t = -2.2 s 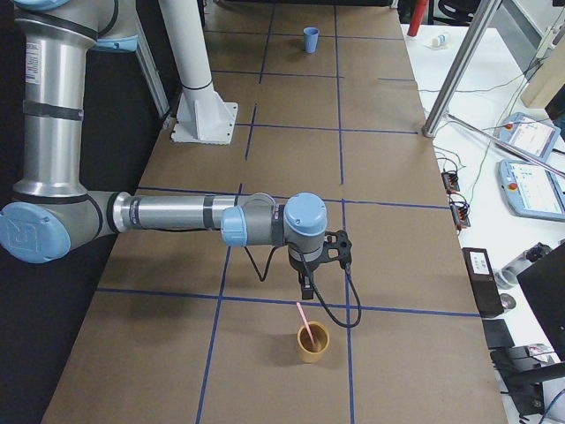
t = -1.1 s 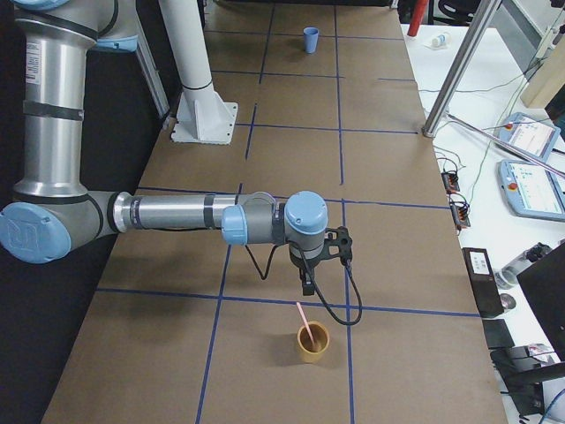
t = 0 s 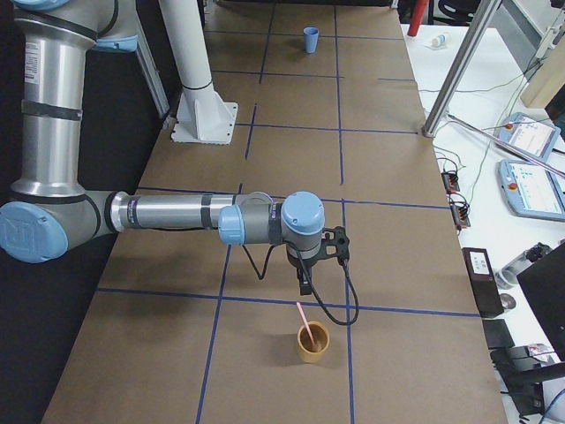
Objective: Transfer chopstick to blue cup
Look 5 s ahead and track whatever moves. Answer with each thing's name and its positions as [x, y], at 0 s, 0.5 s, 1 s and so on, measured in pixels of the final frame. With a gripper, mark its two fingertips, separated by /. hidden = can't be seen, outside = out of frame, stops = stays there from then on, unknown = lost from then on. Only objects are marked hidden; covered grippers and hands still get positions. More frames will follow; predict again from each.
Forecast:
blue cup: [311, 40] [311, 40] [311, 40] [312, 45] [315, 57] [318, 68] [311, 86] [305, 105] [302, 115] stops
robot's left gripper: outside [307, 0]/[305, 6] [307, 14]/[306, 21] [309, 28]/[309, 34] [312, 37]/[312, 39] [316, 61]/[316, 61] [307, 91]/[307, 92] [307, 100]/[307, 100] [301, 108]/[301, 109] [301, 104]/[301, 109] [301, 81]/[301, 89]
robot's right gripper: [302, 257]/[305, 287] [303, 254]/[307, 285] [303, 254]/[307, 285] [303, 254]/[307, 284] [303, 253]/[307, 283] [303, 245]/[307, 276] [304, 242]/[308, 273] [305, 238]/[309, 269] [305, 238]/[309, 269] [305, 238]/[310, 269] [309, 257]/[312, 288]

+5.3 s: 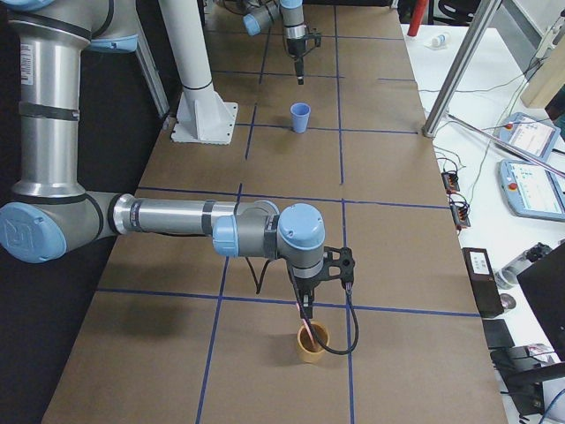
pink chopstick: [307, 328] [307, 328] [308, 327] [309, 327] [311, 327] [314, 327] [315, 315] [312, 292] [311, 258] [318, 191] [313, 132]
robot's left gripper: [302, 77]/[301, 85] [302, 77]/[302, 85] [302, 77]/[302, 85] [301, 77]/[302, 85] [302, 77]/[302, 85] [302, 77]/[302, 85] [301, 77]/[302, 85] [302, 79]/[302, 87] [302, 78]/[302, 86] [306, 71]/[306, 78] [309, 63]/[310, 71]
robot's right gripper: [308, 278]/[308, 309] [306, 296]/[299, 328] [307, 292]/[297, 321] [303, 297]/[298, 314] [300, 306]/[298, 312] [301, 309]/[300, 311] [296, 310]/[295, 313] [289, 286]/[288, 289] [289, 244]/[288, 246] [301, 183]/[300, 185] [306, 124]/[306, 126]

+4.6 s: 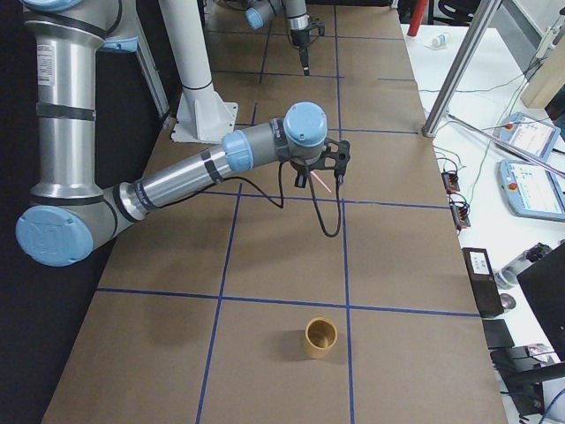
pink chopstick: [320, 180] [312, 122] [305, 107] [300, 99] [302, 101] hidden hidden hidden hidden [297, 115] [297, 115]
robot's left gripper: [307, 69]/[307, 76] [309, 63]/[310, 70] [309, 64]/[311, 71] [309, 64]/[310, 71] [308, 64]/[310, 71] [308, 64]/[309, 72] [309, 62]/[310, 70] [310, 44]/[308, 53] [316, 10]/[311, 18] outside/[313, 1] outside
robot's right gripper: [304, 173]/[304, 175] [304, 115]/[303, 116] [291, 85]/[291, 86] [294, 83]/[293, 85] [296, 85]/[295, 87] [294, 91]/[293, 93] [303, 80]/[298, 93] [328, 103]/[318, 126] [334, 177]/[332, 202] [318, 248]/[322, 278] [314, 262]/[318, 292]

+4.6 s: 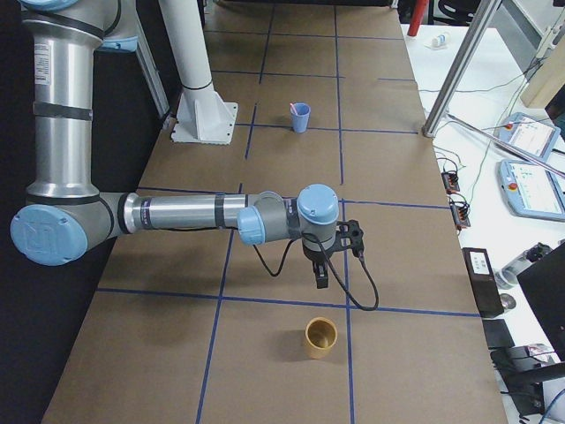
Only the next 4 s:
robot's right gripper: [316, 254]/[321, 284] [314, 262]/[318, 292] [314, 260]/[318, 290] [312, 260]/[316, 290] [306, 259]/[309, 289] stops

